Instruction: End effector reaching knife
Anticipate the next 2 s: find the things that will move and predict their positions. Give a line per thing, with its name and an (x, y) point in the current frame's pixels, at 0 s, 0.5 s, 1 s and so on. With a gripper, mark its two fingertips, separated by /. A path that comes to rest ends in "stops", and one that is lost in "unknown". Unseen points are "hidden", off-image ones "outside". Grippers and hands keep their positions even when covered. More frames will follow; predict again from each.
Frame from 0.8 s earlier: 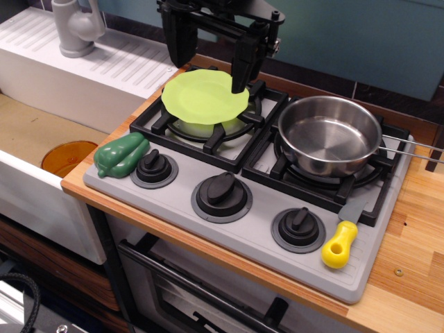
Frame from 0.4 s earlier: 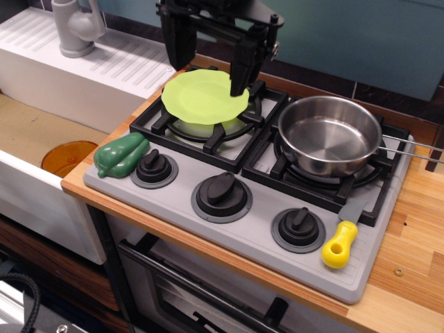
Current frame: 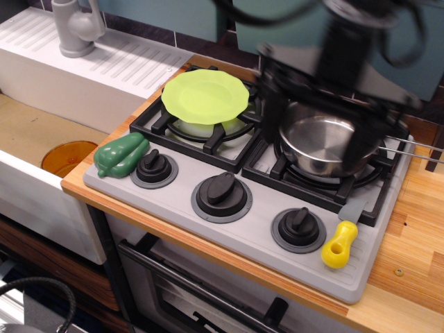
black robot gripper: (268, 142)/(348, 172) (315, 187)/(389, 214) (340, 223)/(411, 245) (328, 234)/(396, 255) (325, 250)/(390, 269)

